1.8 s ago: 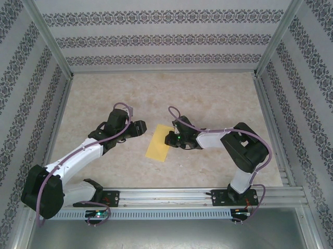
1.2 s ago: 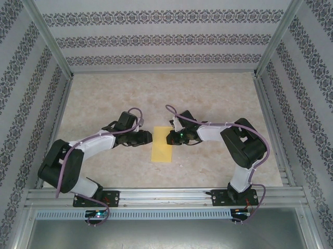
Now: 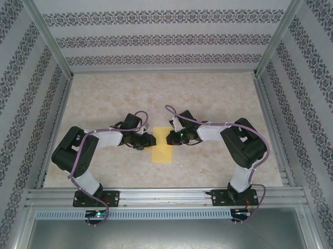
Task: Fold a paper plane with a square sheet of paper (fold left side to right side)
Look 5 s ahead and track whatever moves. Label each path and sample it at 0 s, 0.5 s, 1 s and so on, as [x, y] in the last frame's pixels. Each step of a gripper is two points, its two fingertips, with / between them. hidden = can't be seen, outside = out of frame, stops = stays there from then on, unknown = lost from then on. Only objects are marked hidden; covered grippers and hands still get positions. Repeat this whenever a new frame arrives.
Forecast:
robot's left gripper: [152, 146]/[156, 145] [153, 145]/[157, 144] [155, 145]/[156, 145] [157, 144]/[157, 144] [157, 143]/[157, 143] [157, 144]/[157, 144] [157, 143]/[157, 143] [150, 137]/[154, 135] [158, 134]/[159, 134] [160, 136]/[161, 136] [160, 136]/[160, 136]
robot's right gripper: [167, 143]/[167, 143] [167, 143]/[167, 143] [167, 141]/[169, 141] [168, 147]/[176, 142] [163, 168]/[169, 156] [157, 160]/[162, 151] [159, 157]/[159, 157] [162, 157]/[162, 157] [159, 158]/[159, 158] [160, 158]/[160, 157] [164, 153]/[165, 153]

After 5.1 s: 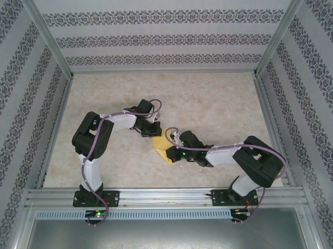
robot's left gripper: [160, 136]/[160, 136] [160, 136]/[160, 136] [160, 136]/[160, 136] [160, 136]/[160, 136] [160, 136]/[160, 136] [160, 136]/[160, 136] [160, 136]/[161, 136] [158, 131]/[159, 130] [155, 143]/[155, 143] [160, 142]/[160, 142] [160, 144]/[160, 144]

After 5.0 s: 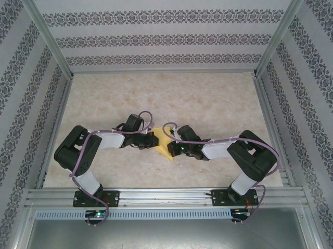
robot's right gripper: [169, 148]/[169, 148] [169, 148]/[169, 148] [168, 148]/[169, 148] [169, 144]/[172, 143] [167, 148]/[169, 148] [166, 155]/[167, 155] [167, 158]/[169, 158] [168, 159]/[169, 159] [169, 161]/[169, 161] [171, 160]/[171, 160] [164, 155]/[164, 155]

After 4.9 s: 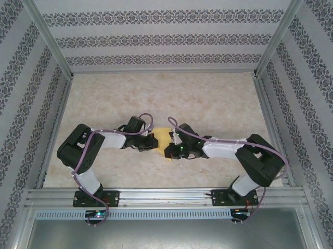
robot's left gripper: [159, 147]/[159, 147] [159, 147]/[159, 147] [158, 145]/[158, 145] [160, 148]/[160, 148] [164, 151]/[164, 151] [163, 151]/[163, 151] [163, 150]/[163, 150] [157, 144]/[157, 144] [151, 138]/[151, 138] [160, 141]/[160, 141] [163, 147]/[163, 147]

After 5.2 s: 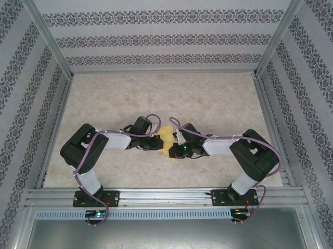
robot's left gripper: [163, 147]/[163, 147] [163, 147]/[163, 147] [163, 147]/[163, 147] [163, 147]/[163, 147] [163, 147]/[163, 147] [163, 146]/[163, 146] [163, 146]/[163, 146] [158, 136]/[162, 135] [143, 132]/[148, 131] stops
robot's right gripper: [169, 155]/[170, 155] [166, 152]/[167, 152] [166, 152]/[166, 152] [166, 154]/[166, 154] [168, 158]/[168, 158] [172, 160]/[172, 160] [180, 156]/[182, 157] [180, 145]/[187, 146] [169, 144]/[175, 143] [169, 143]/[172, 143] [172, 140]/[172, 140]

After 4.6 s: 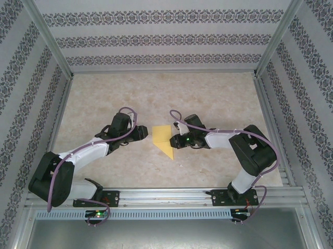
robot's left gripper: [141, 132]/[147, 131] [142, 131]/[148, 129] [151, 133]/[155, 130] [155, 131]/[155, 131] [156, 129]/[156, 129] [156, 130]/[156, 130] [156, 130]/[156, 130] [157, 130]/[157, 130] [156, 130]/[157, 130] [143, 127]/[146, 125] [140, 131]/[143, 129]
robot's right gripper: [170, 143]/[171, 143] [172, 140]/[172, 140] [172, 139]/[172, 139] [173, 140]/[173, 140] [176, 140]/[182, 138] [163, 152]/[172, 147] [164, 152]/[171, 147] [166, 150]/[171, 147] [168, 149]/[169, 148] [168, 150]/[169, 150] [167, 152]/[167, 152]

